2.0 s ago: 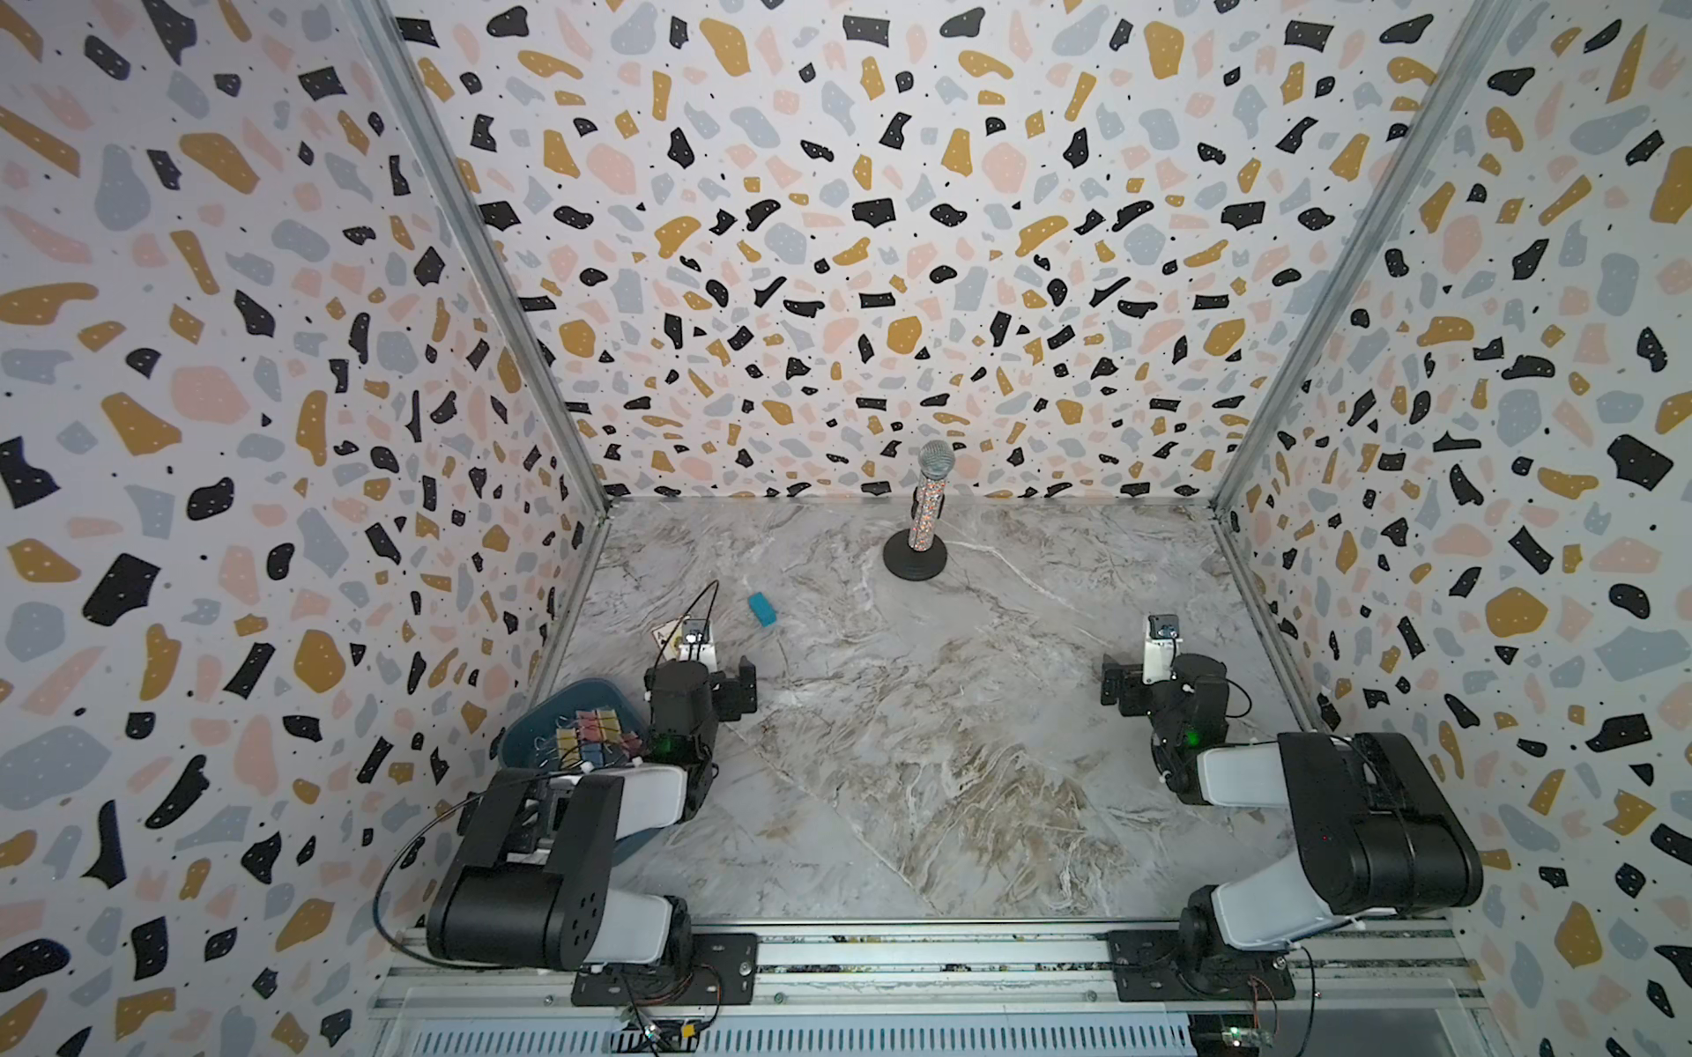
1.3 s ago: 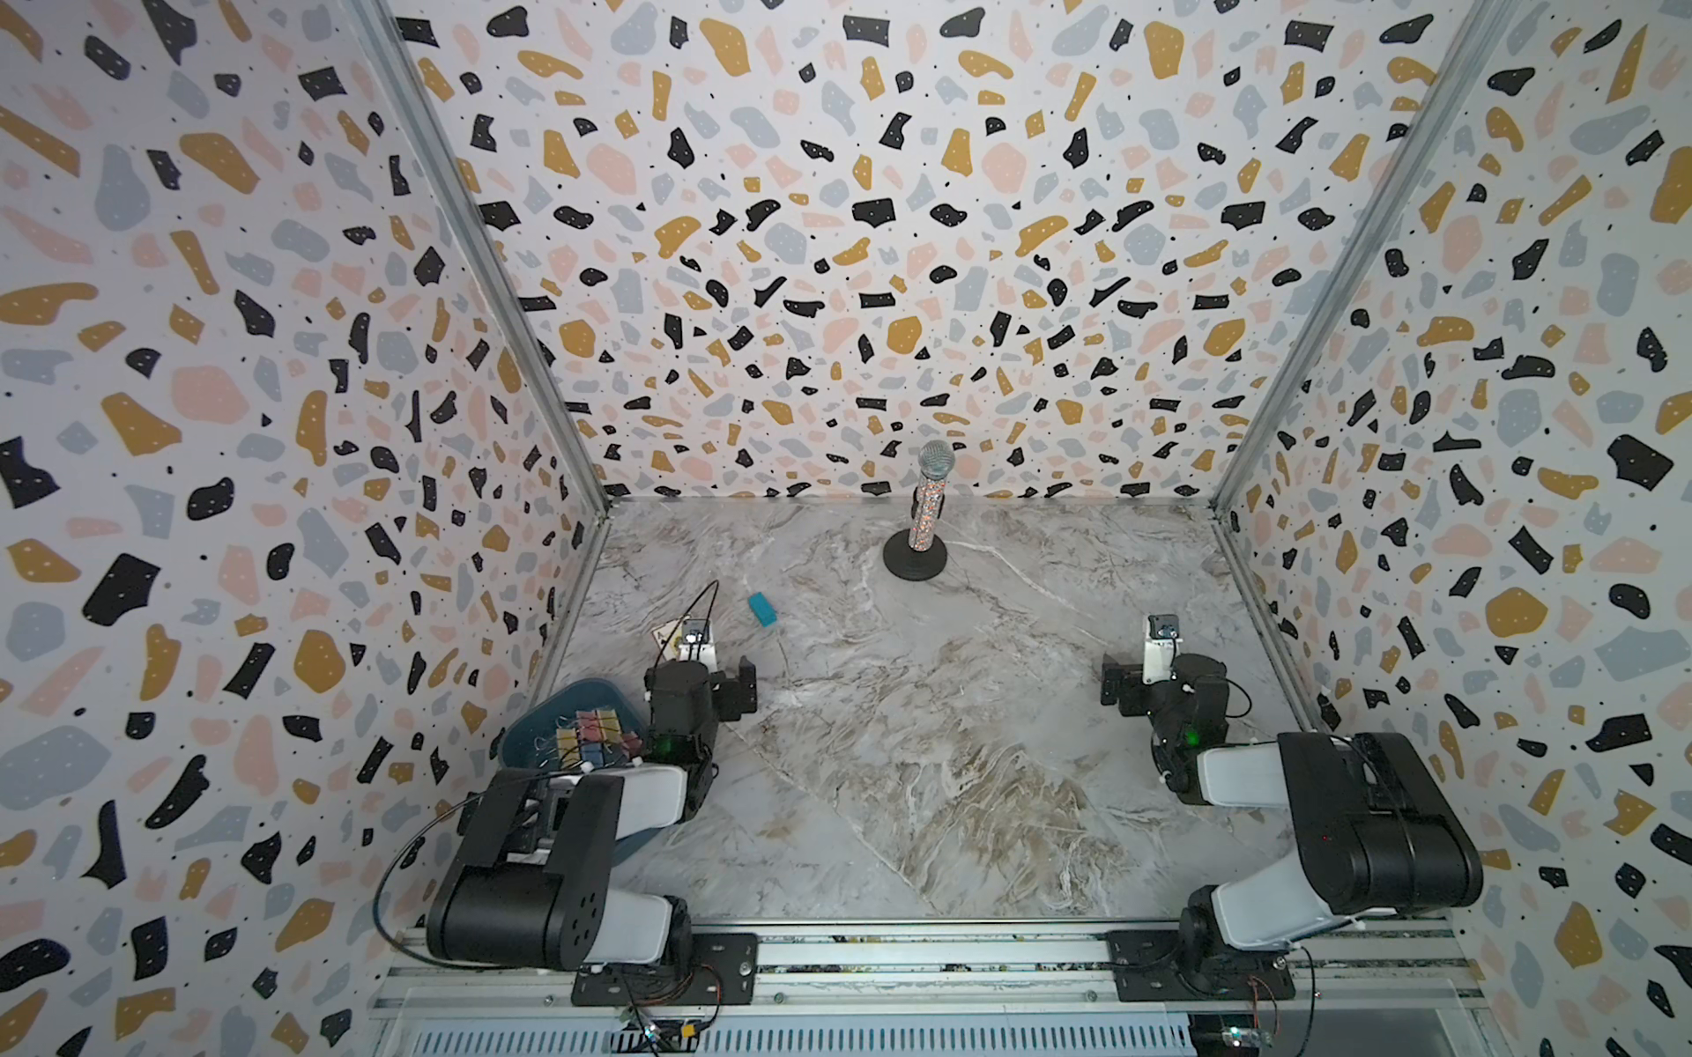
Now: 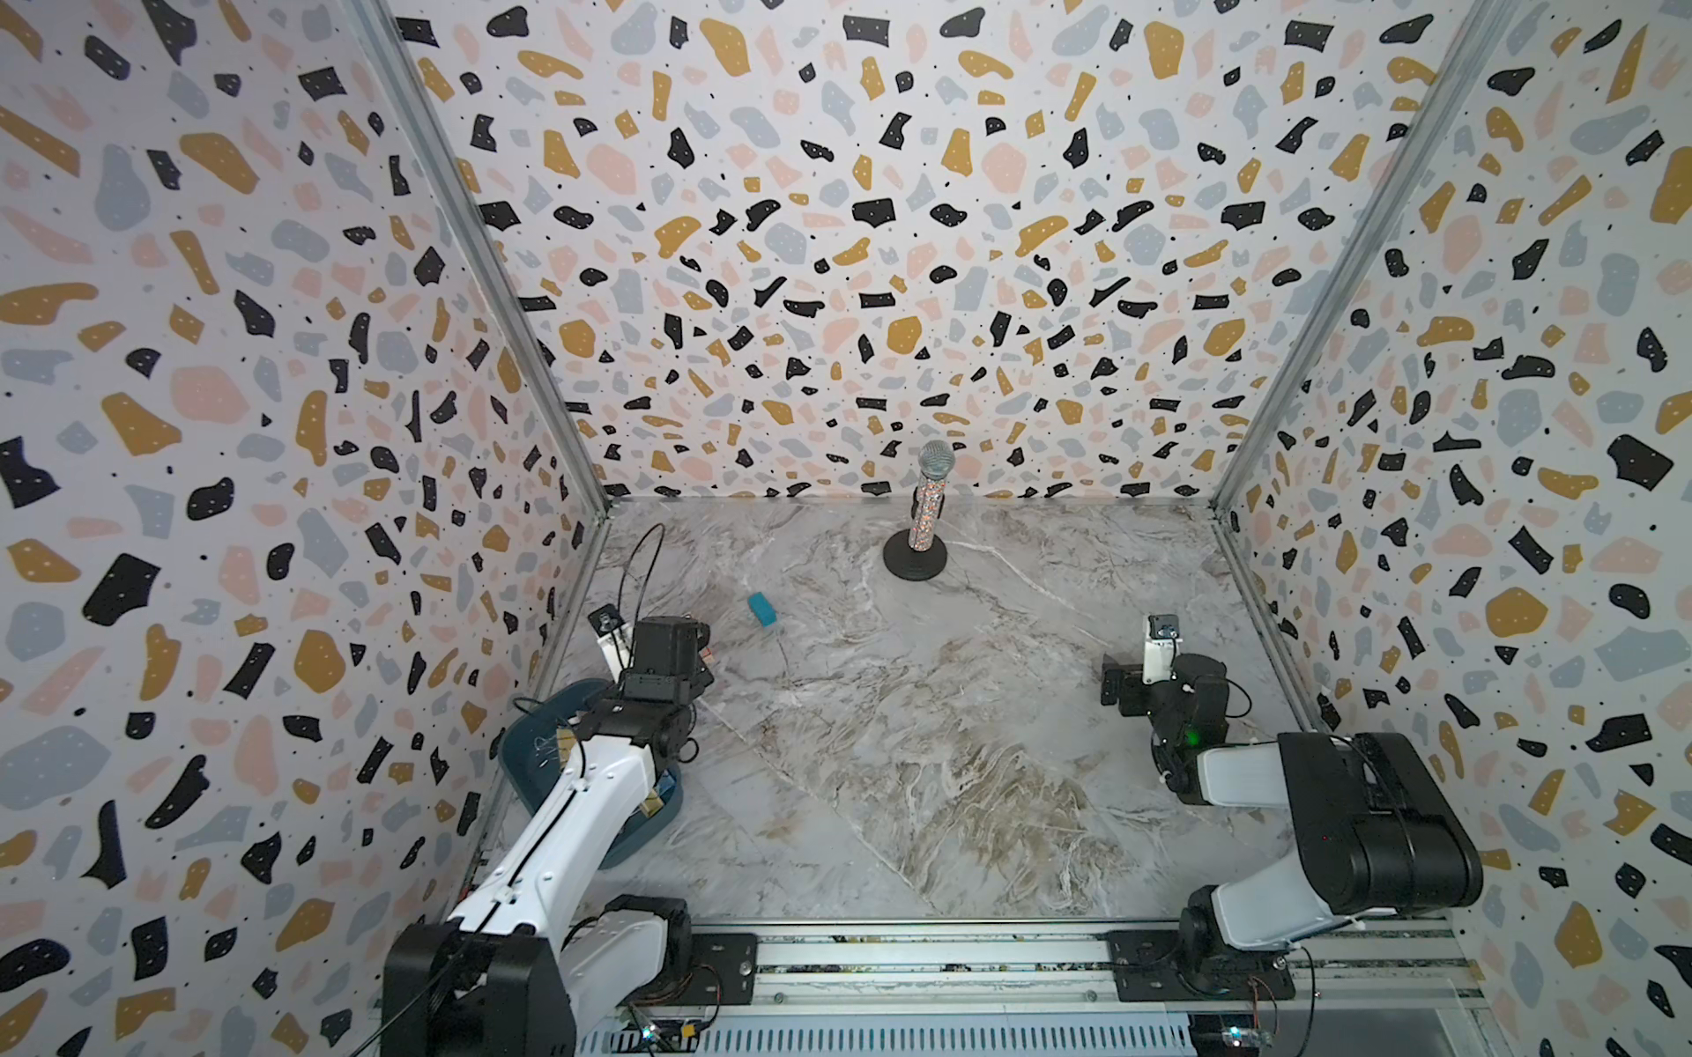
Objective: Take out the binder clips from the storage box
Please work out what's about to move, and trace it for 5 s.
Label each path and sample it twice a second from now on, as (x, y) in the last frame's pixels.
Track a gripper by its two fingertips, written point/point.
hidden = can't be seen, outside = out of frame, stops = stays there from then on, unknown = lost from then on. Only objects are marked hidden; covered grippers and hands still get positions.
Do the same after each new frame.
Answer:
teal storage box: (589, 769) (589, 769) (589, 769) (589, 769) (603, 769) (640, 764) (708, 732) (745, 711) (763, 699) (780, 687) (780, 687)
blue binder clip: hidden hidden hidden hidden hidden hidden (735, 740) (745, 734) (761, 724) (777, 713) (777, 713)
robot's left gripper: (612, 697)/(672, 658) (643, 730)/(690, 692) (651, 748)/(692, 713) (660, 769)/(692, 740) (686, 764)/(709, 742) (728, 746)/(750, 728) (790, 691)/(813, 677) (837, 664)/(860, 652) (858, 661)/(886, 648) (838, 633)/(870, 619) (682, 669)/(712, 653)

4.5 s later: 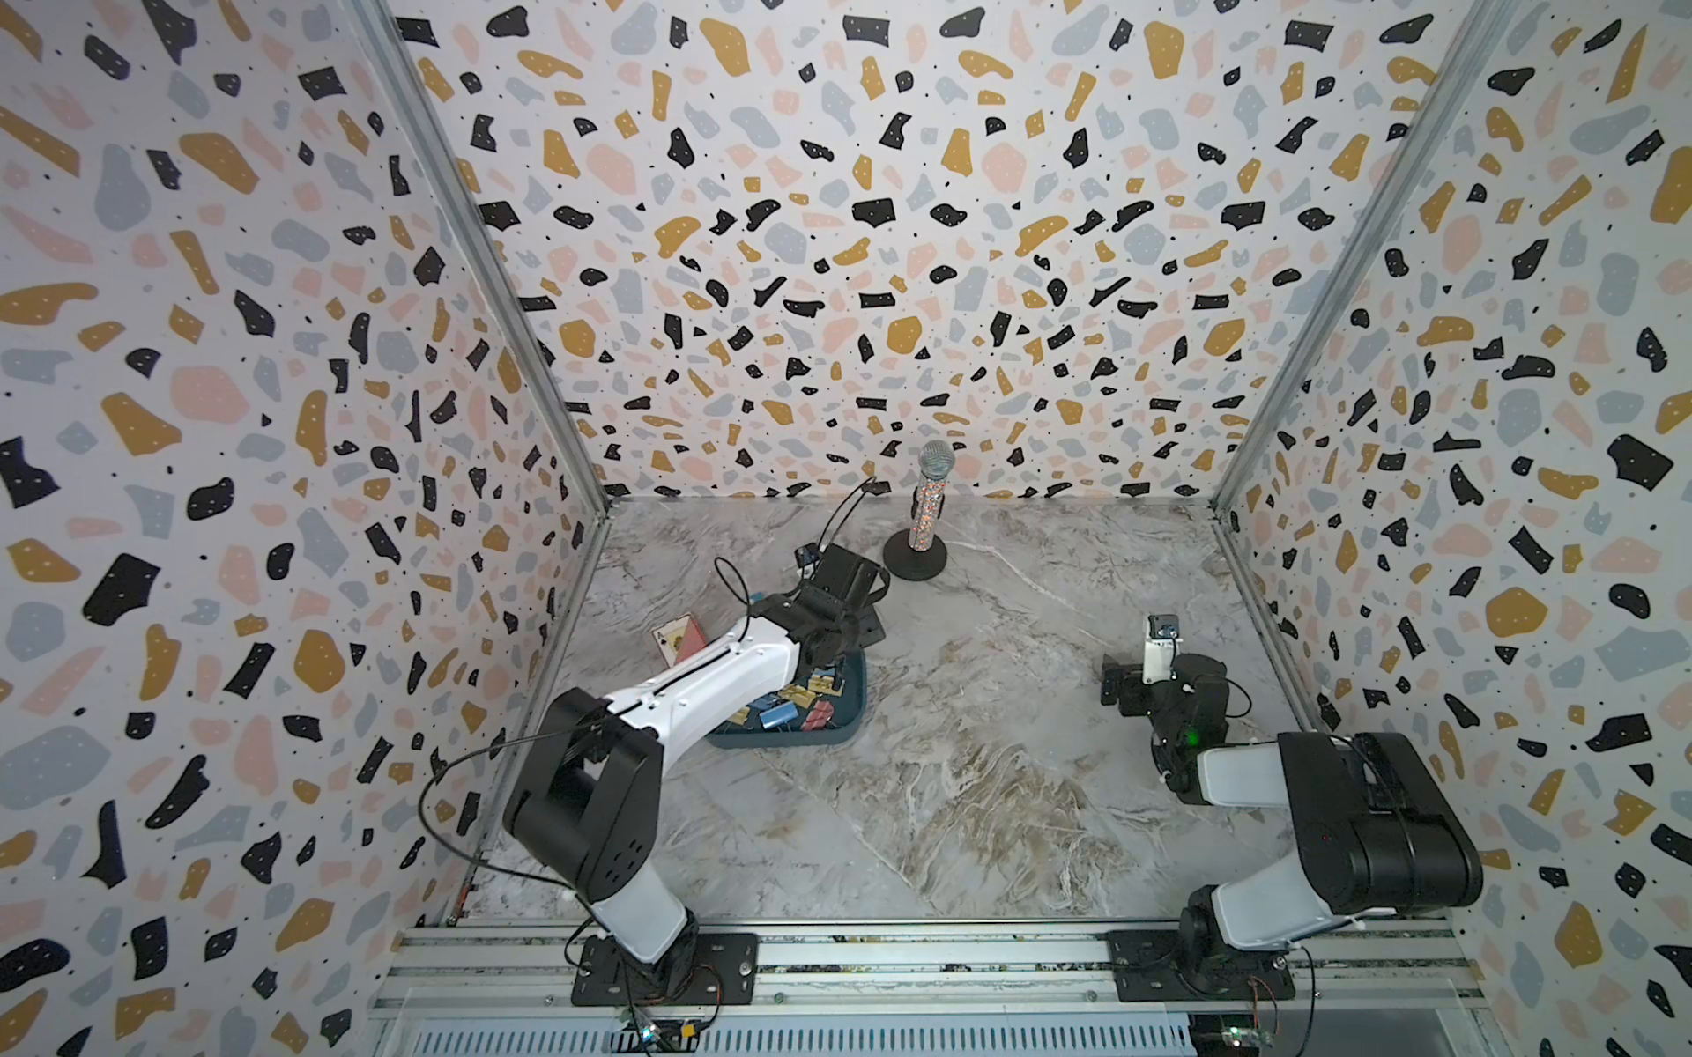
teal storage box: (780, 687) (780, 687) (782, 685) (801, 670) (831, 660) (837, 656) stops
blue binder clip: (777, 713) (777, 713) (780, 712) (804, 698) (837, 686) (843, 681) stops
pink binder clip: hidden (780, 671) (781, 669) (794, 656) (819, 647) (827, 643) stops
robot's left gripper: (837, 633)/(870, 619) (682, 669)/(711, 653) (677, 695)/(701, 683) (713, 682)/(727, 674) (759, 685)/(773, 679) (764, 669)/(779, 664) (766, 657)/(782, 653) stops
robot's right gripper: (1110, 658)/(1175, 656) (1107, 652)/(1166, 647) (1099, 652)/(1156, 642) (1096, 655)/(1151, 645) (1099, 650)/(1155, 638) (1063, 625)/(1110, 598) (987, 669)/(1014, 625) (935, 675)/(947, 635) (891, 674)/(896, 639) (866, 675)/(867, 646) (850, 679)/(849, 651)

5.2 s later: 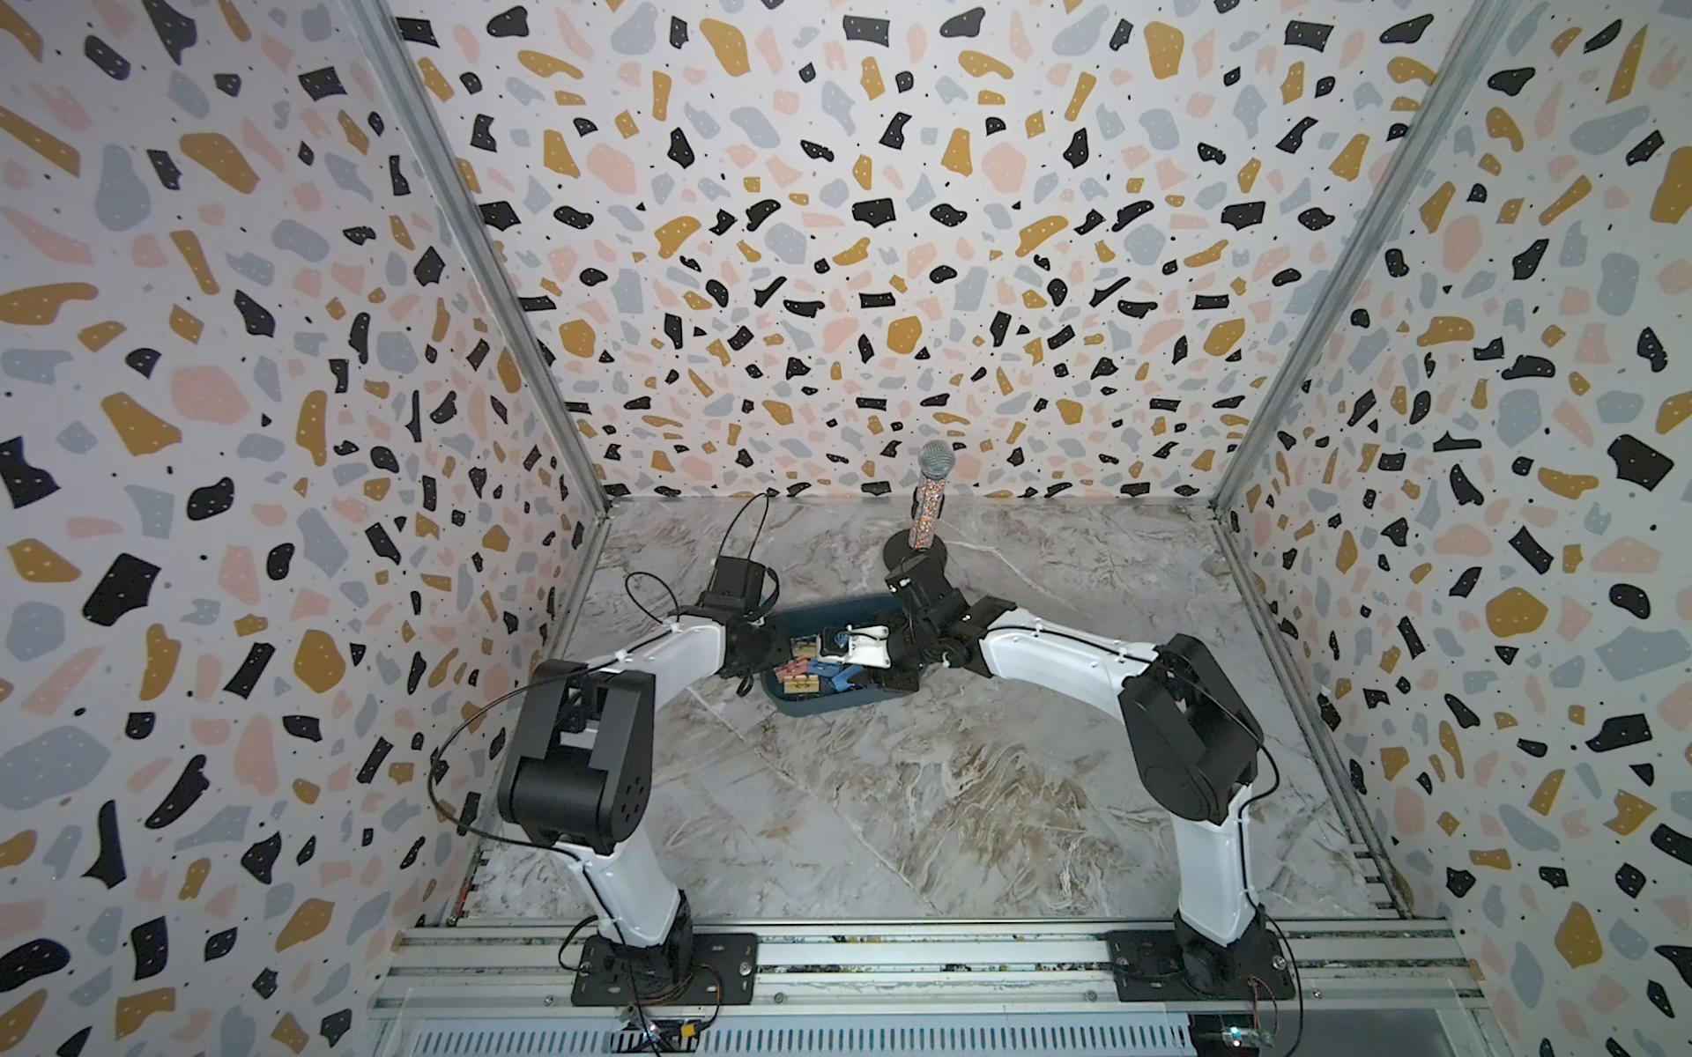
blue binder clip: (846, 676) (846, 676) (846, 676) (846, 676) (846, 674) (849, 671) (855, 651) (906, 627) (968, 602) (964, 621) (957, 621)
robot's right gripper: (849, 681)/(848, 654) (843, 673)/(843, 649) (841, 676)/(840, 657) (840, 670)/(839, 660) (841, 671)/(841, 668) (843, 663)/(843, 661) (850, 645)/(850, 643) (921, 603)/(921, 601) (966, 593)/(967, 591) (961, 610)/(961, 608) (957, 611)/(957, 609)

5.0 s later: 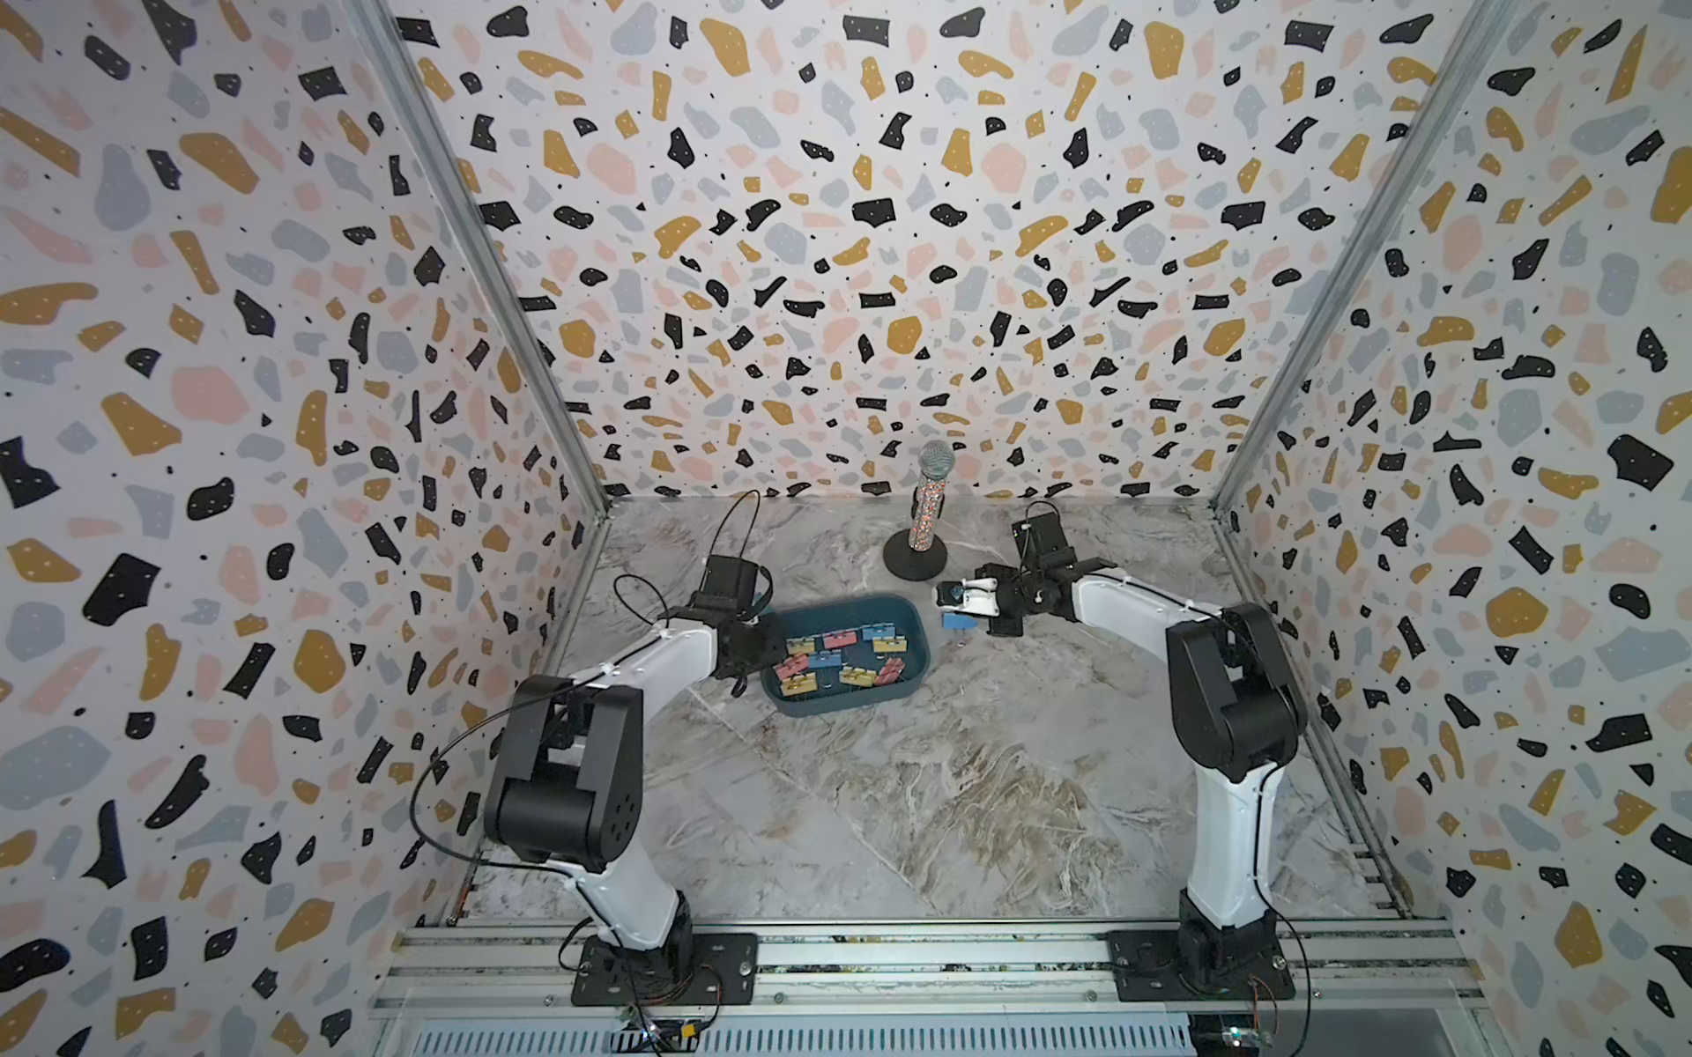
robot's right gripper: (957, 611)/(957, 609) (957, 612)/(957, 610) (957, 611)/(957, 609) (959, 618)/(958, 608) (959, 637)/(957, 609) (956, 608)/(957, 571) (882, 653)/(879, 627) (859, 649)/(857, 628) (848, 645)/(847, 625) stops

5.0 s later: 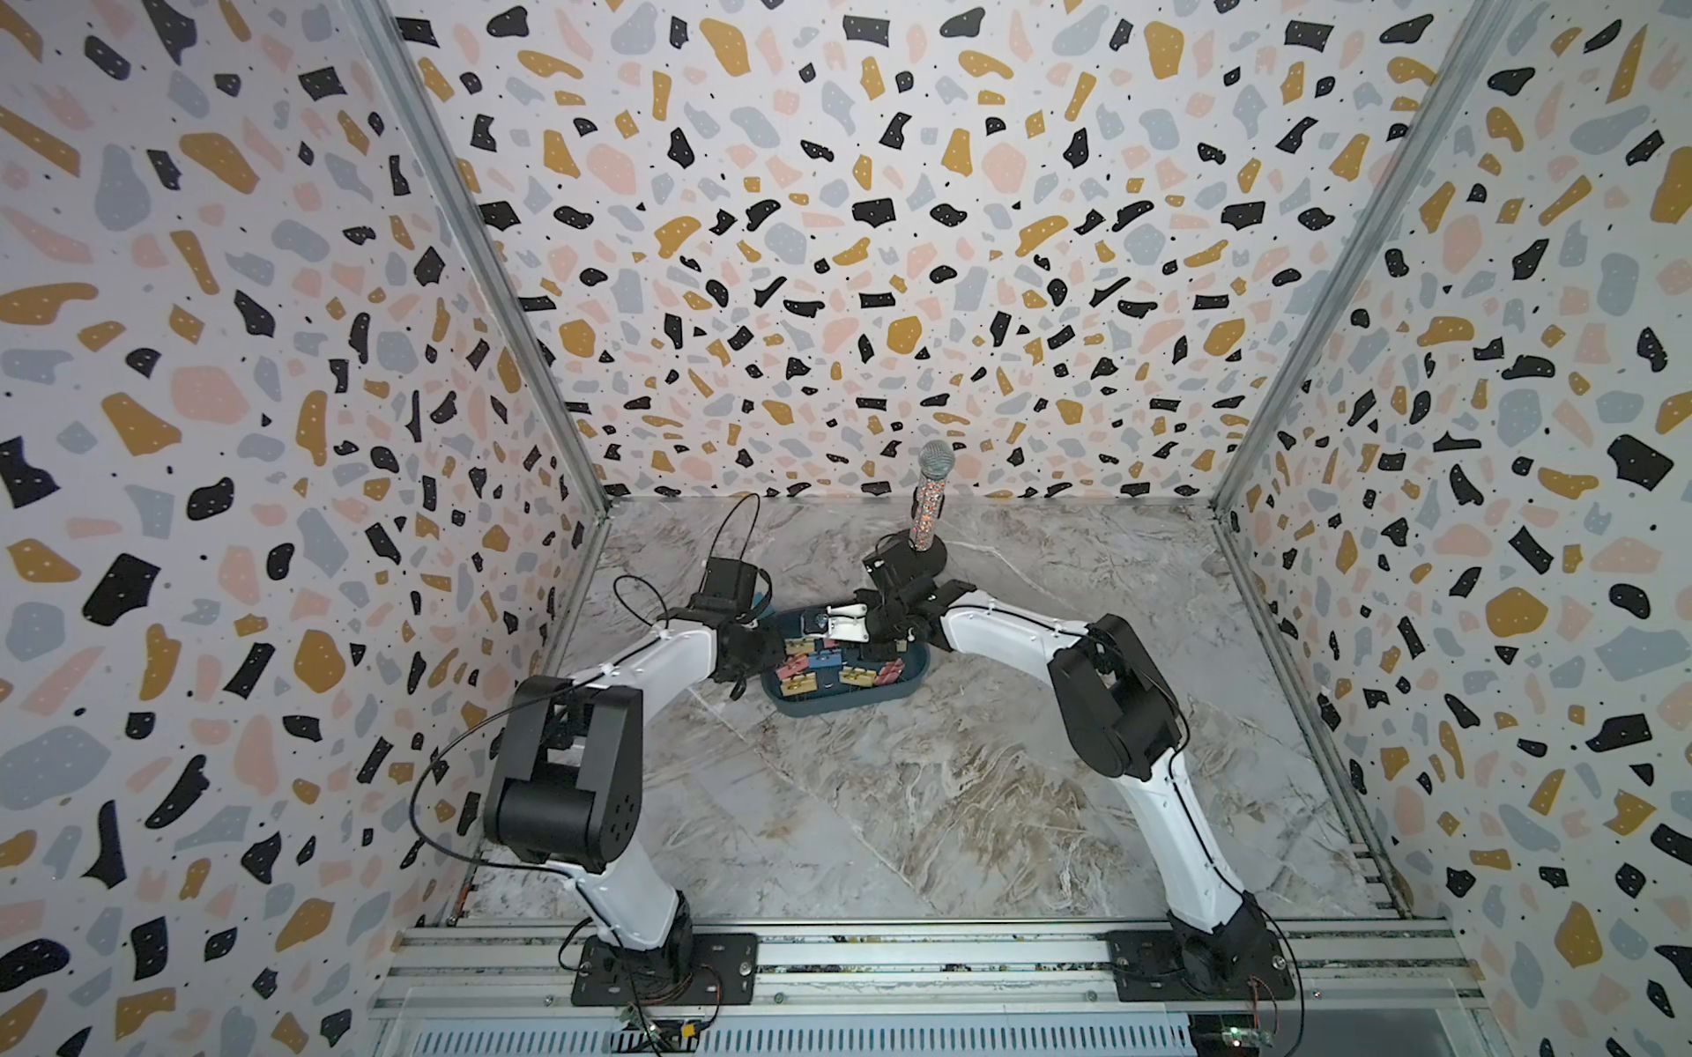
pink binder clip: (838, 639) (838, 636) (842, 627) (878, 604) (967, 581) (993, 597) (1000, 609) stops
robot's right gripper: (836, 643)/(835, 630) (834, 634)/(834, 632) (841, 619)/(841, 617) (886, 589)/(886, 587) (974, 574)/(975, 573) (999, 587)/(999, 585) (1011, 605)/(1011, 603) stops

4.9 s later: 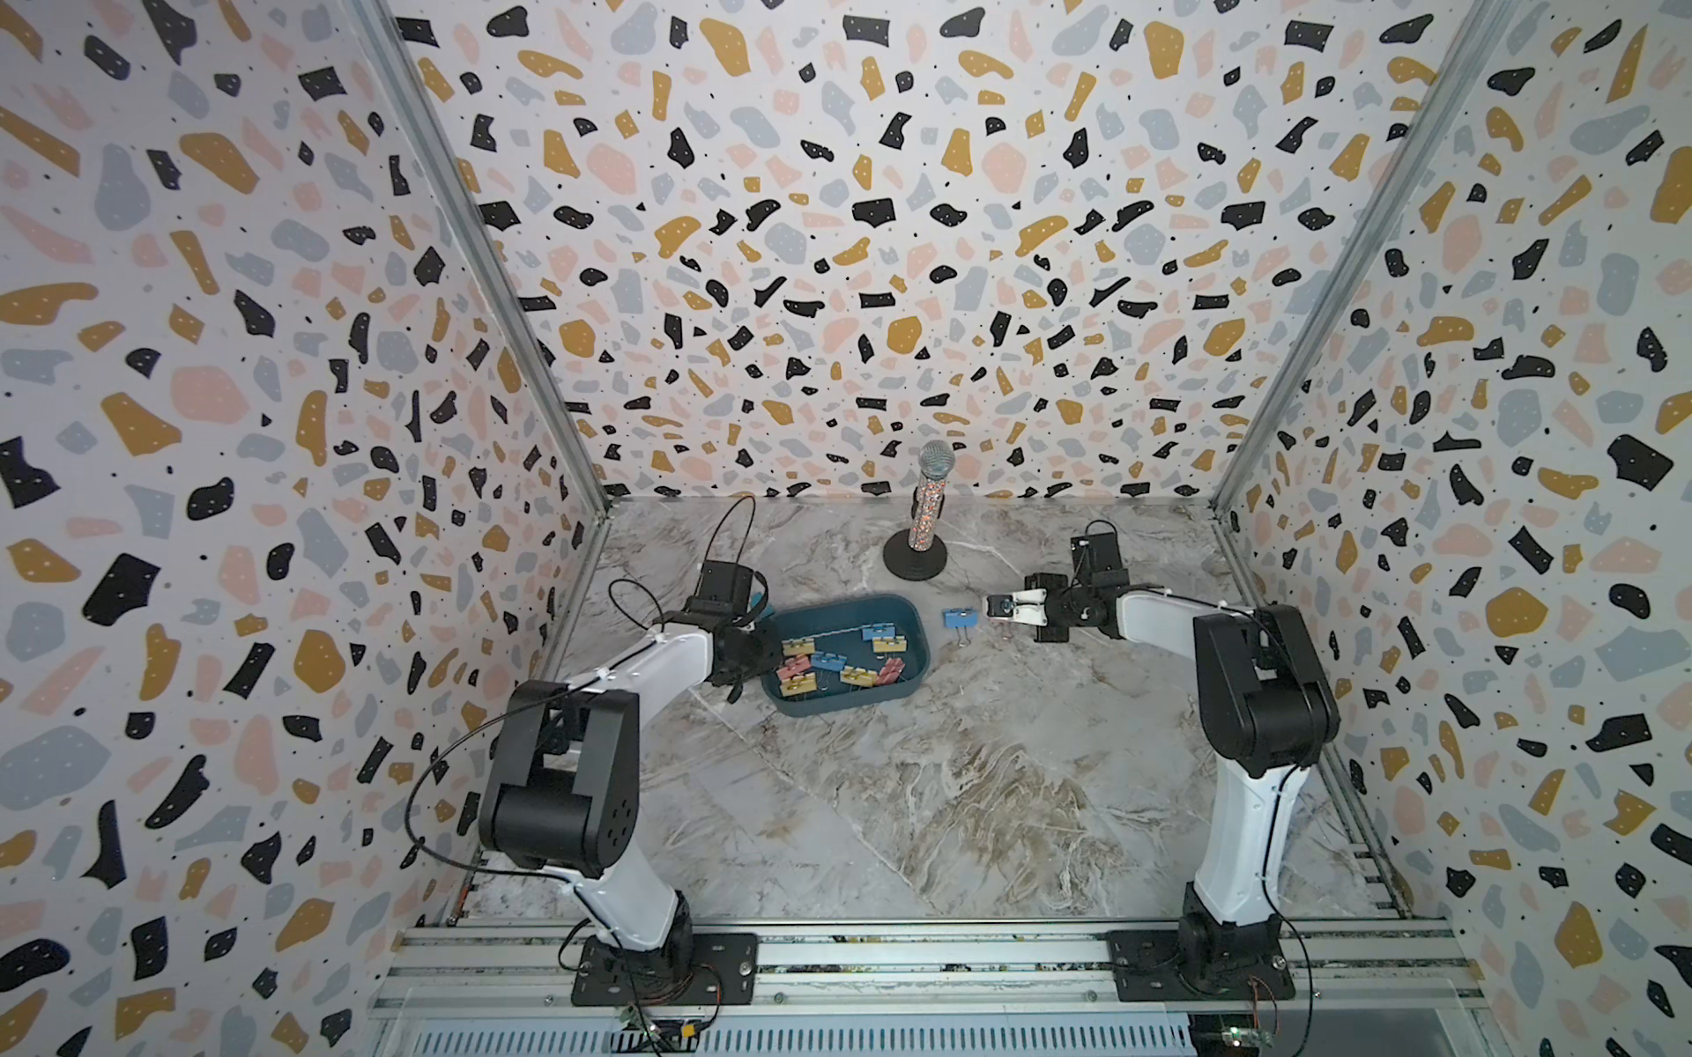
robot's right gripper: (1005, 611)/(1005, 609) (1005, 615)/(1005, 610) (1007, 629)/(1007, 611) (1002, 600)/(1004, 573) (927, 632)/(925, 609) (884, 638)/(883, 620) (878, 642)/(877, 625) (879, 639)/(879, 622) stops

